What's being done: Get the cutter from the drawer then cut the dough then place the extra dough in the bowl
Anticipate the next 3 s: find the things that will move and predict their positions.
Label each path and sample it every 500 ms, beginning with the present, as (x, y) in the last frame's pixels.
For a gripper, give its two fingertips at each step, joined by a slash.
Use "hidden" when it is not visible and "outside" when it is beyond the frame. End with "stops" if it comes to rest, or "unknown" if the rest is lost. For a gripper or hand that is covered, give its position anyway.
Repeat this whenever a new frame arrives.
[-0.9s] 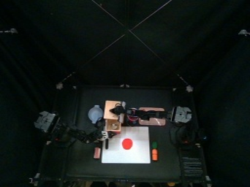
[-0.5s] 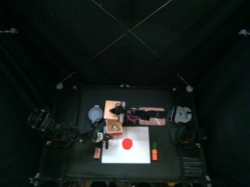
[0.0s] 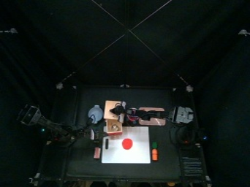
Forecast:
round metal cutter: (115, 128) (115, 128) (115, 128) (115, 128) (115, 128) (113, 127) (125, 127)
left gripper: (109, 135)/(108, 134) (106, 125)/(105, 119) (105, 124)/(104, 118) (104, 122)/(102, 116) (102, 121)/(100, 114) (102, 120)/(100, 114) (102, 117)/(99, 111)
right gripper: (110, 110)/(110, 111) (112, 122)/(112, 123) (112, 123)/(113, 125) (113, 125)/(114, 127) (114, 126)/(114, 128) (112, 125)/(113, 127) (123, 126)/(124, 127)

